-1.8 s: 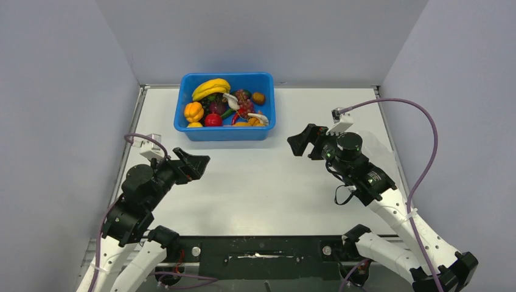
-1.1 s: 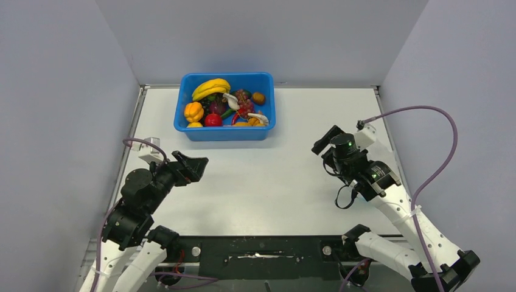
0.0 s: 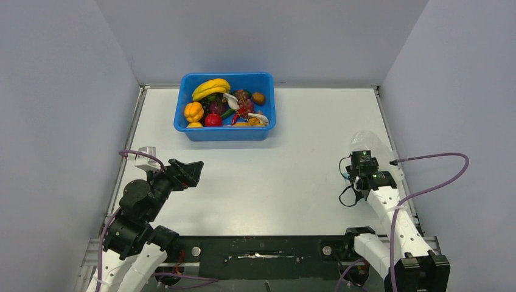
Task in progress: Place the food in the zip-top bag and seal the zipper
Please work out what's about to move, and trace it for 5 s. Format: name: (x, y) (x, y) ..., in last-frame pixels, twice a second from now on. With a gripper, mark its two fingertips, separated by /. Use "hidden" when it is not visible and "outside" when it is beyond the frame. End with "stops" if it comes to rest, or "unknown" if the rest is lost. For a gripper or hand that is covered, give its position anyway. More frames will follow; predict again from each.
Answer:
clear zip-top bag with blue zipper: (371, 160) (371, 158) (358, 155) (345, 150) (319, 144) (264, 169) (210, 195) (205, 196) (206, 198) stops
robot's left gripper: (183, 163)/(202, 161) (183, 163)/(202, 161) (183, 163)/(202, 162) (192, 163)/(209, 162) (200, 155)/(215, 154) (212, 146)/(226, 145) (223, 163)/(235, 162) (225, 167)/(235, 166) (227, 168)/(228, 168) (223, 166)/(225, 166) (225, 172)/(239, 173)
robot's right gripper: (354, 173)/(360, 188) (354, 174)/(360, 191) (362, 179)/(362, 181) (363, 152)/(365, 153) (321, 144)/(323, 144) (260, 173)/(262, 171) (233, 186)/(234, 184) (230, 184)/(231, 182) (228, 183)/(231, 178) (247, 178)/(256, 174) (263, 177)/(271, 177)

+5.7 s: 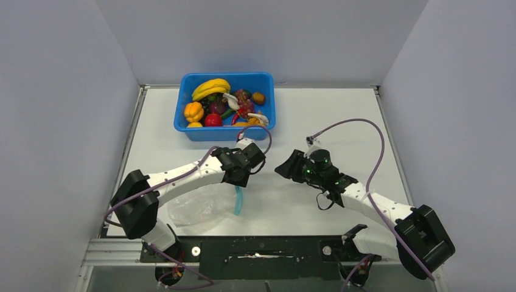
clear zip-top bag with blue zipper: (205, 202) (209, 194) (221, 176) (226, 176) (242, 170) (238, 168) (239, 167) (243, 167) (243, 170) (254, 165) (265, 160)
robot's left gripper: (227, 177)/(237, 180) (231, 167)/(232, 168) (233, 158)/(234, 158) (239, 157)/(241, 157) (245, 152)/(247, 152) (251, 150)/(252, 150) (250, 150)/(251, 150) (250, 150)/(251, 150) (251, 154)/(252, 154) (240, 146)/(251, 146) (194, 125)/(213, 121)
robot's right gripper: (276, 169)/(283, 171) (264, 171)/(272, 173) (256, 168)/(263, 170) (259, 170)/(263, 171) (279, 163)/(280, 163) (270, 166)/(278, 167) (267, 163)/(276, 165) (268, 165)/(278, 167) (269, 168)/(276, 169) (277, 164)/(278, 164) (284, 161)/(285, 161)

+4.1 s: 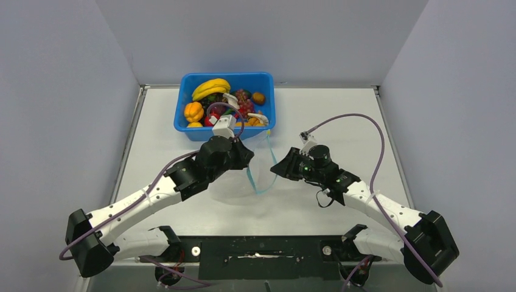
clear zip-top bag with blue zipper: (244, 170) (256, 164) (265, 160) (266, 160) (267, 160) (267, 160) (267, 160) (266, 160) (262, 158) (254, 156) (248, 155)
yellow-orange bell pepper: (193, 112) hidden hidden hidden (193, 112) (193, 112) (193, 112) (193, 112) hidden hidden (245, 127)
robot's left gripper: (251, 152)/(253, 152) (233, 143)/(247, 141) (187, 124)/(207, 120) (184, 105)/(203, 105) (185, 110)/(203, 112) (184, 113)/(202, 115) (186, 114)/(202, 116) (189, 112)/(206, 114) (195, 108)/(213, 108) (217, 119)/(232, 119) (238, 137)/(246, 136)
robot's right gripper: (271, 169)/(274, 169) (278, 162)/(280, 162) (284, 161)/(286, 161) (285, 159)/(286, 159) (285, 159)/(287, 159) (285, 160)/(287, 160) (285, 160)/(287, 160) (284, 159)/(286, 159) (282, 155)/(283, 155) (271, 151)/(273, 152) (261, 149)/(262, 149)

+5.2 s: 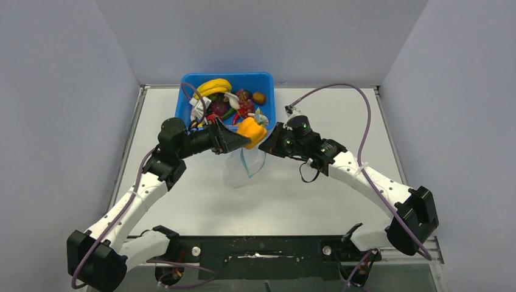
clear zip-top bag with blue zipper: (246, 154) (244, 153) (243, 152) (243, 151) (243, 153) (245, 156) (272, 155) (275, 157) stops
yellow-orange bell pepper: (252, 132) (245, 138) (244, 140) (243, 143) (245, 149) (238, 173) (280, 170) (281, 173) (278, 175) stops
robot's left gripper: (244, 140)/(250, 139) (236, 146)/(246, 145) (229, 148)/(242, 147) (230, 149)/(244, 149) (228, 146)/(242, 147) (224, 149)/(239, 150) (214, 138)/(231, 137) (206, 111)/(219, 109) (208, 107)/(219, 104) (214, 106)/(224, 104) (218, 108)/(222, 107)
robot's right gripper: (260, 147)/(261, 147) (259, 145)/(261, 146) (258, 143)/(259, 143) (256, 144)/(258, 145) (256, 145)/(258, 145) (260, 147)/(261, 148) (278, 143)/(279, 143) (281, 150)/(282, 151) (283, 151)/(285, 151) (281, 151)/(283, 151) (279, 151)/(281, 151)

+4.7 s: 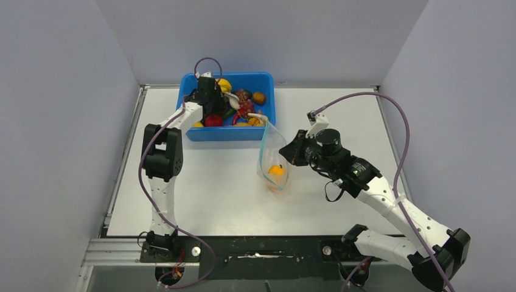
clear zip-top bag with blue zipper: (275, 158) (277, 160) (278, 161) (278, 161) (277, 159) (273, 157) (272, 155) (270, 154) (267, 152) (264, 151) (263, 151)
yellow-orange bell pepper: (277, 175) (277, 176) (277, 177) (277, 177) (276, 177) (275, 176) (275, 176) (274, 176) (270, 174) (266, 173) (261, 174)
brown longan bunch on twigs: hidden hidden (218, 97) (216, 93) (216, 89) (228, 100) (244, 120) (254, 136) (251, 136) stops
white mushroom: (231, 101) (233, 101) (234, 102) (231, 108) (232, 117) stops
robot's left gripper: (215, 109)/(224, 107) (218, 108)/(221, 108) (215, 103)/(218, 102) (213, 101)/(215, 100) (210, 99)/(213, 99) (218, 115)/(220, 115) (232, 144)/(232, 144) (237, 151)/(238, 151) (232, 153)/(234, 152) (237, 152)/(239, 152) (243, 147)/(245, 147)
robot's right gripper: (280, 151)/(282, 151) (278, 151)/(280, 151) (280, 152)/(281, 152) (279, 152)/(280, 153) (273, 152)/(275, 152) (268, 144)/(270, 144) (261, 143)/(263, 143) (262, 141)/(264, 141) (263, 140)/(264, 140) (257, 139)/(258, 139) (253, 141)/(255, 141)

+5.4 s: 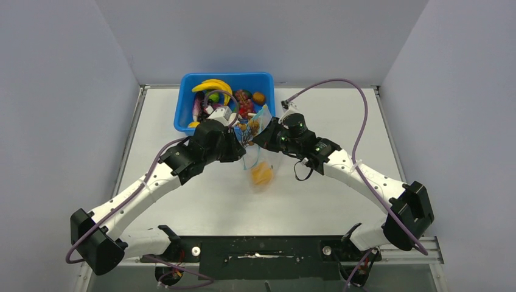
clear zip-top bag with blue zipper: (261, 151) (261, 149) (260, 150) (258, 153) (256, 155) (259, 154) (269, 155) (278, 156) stops
yellow-orange bell pepper: (261, 174) (267, 171) (269, 170) (265, 174) (260, 175) (254, 173) (271, 173) (286, 173) stops
brown longan bunch on twigs: (251, 132) (250, 133) (251, 138) (255, 149) (256, 159) (256, 156) (268, 159) (278, 161) stops
robot's left gripper: (242, 151)/(245, 150) (240, 152)/(242, 152) (244, 153)/(253, 153) (233, 147)/(244, 147) (228, 151)/(237, 149) (244, 144)/(244, 144) (237, 139)/(246, 138) (212, 112)/(227, 110) (206, 105)/(223, 103) (208, 109)/(224, 108) (209, 113)/(224, 112)
robot's right gripper: (253, 140)/(255, 140) (253, 139)/(254, 140) (254, 142)/(255, 142) (257, 141)/(259, 141) (259, 143)/(260, 143) (274, 140)/(276, 140) stops

